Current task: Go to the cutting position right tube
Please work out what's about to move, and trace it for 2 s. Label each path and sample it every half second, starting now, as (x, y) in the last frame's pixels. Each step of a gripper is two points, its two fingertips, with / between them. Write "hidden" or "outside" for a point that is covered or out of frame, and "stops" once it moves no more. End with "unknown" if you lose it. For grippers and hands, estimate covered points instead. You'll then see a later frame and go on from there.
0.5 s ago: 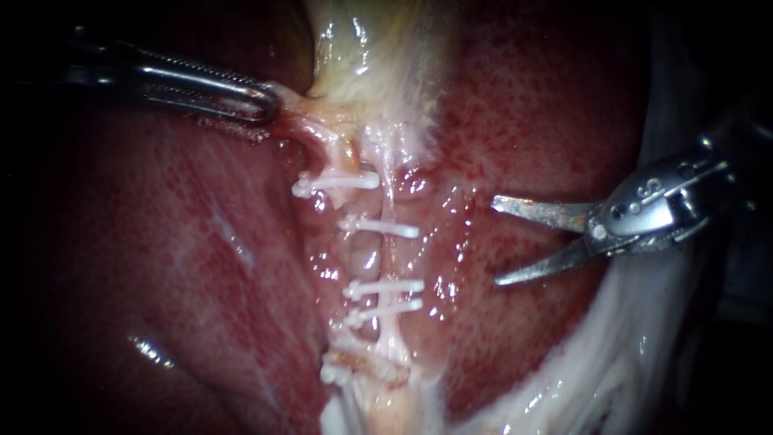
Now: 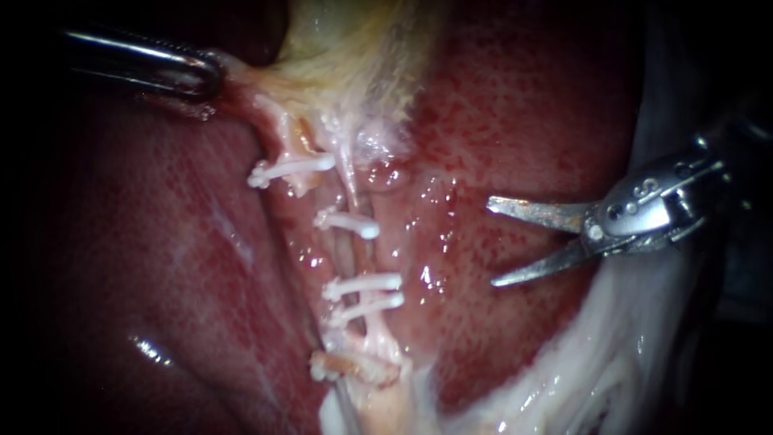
right gripper: (488, 203)/(492, 284) (418, 207)/(420, 277) (377, 236)/(374, 294) (367, 256)/(355, 307) (301, 253)/(320, 303)

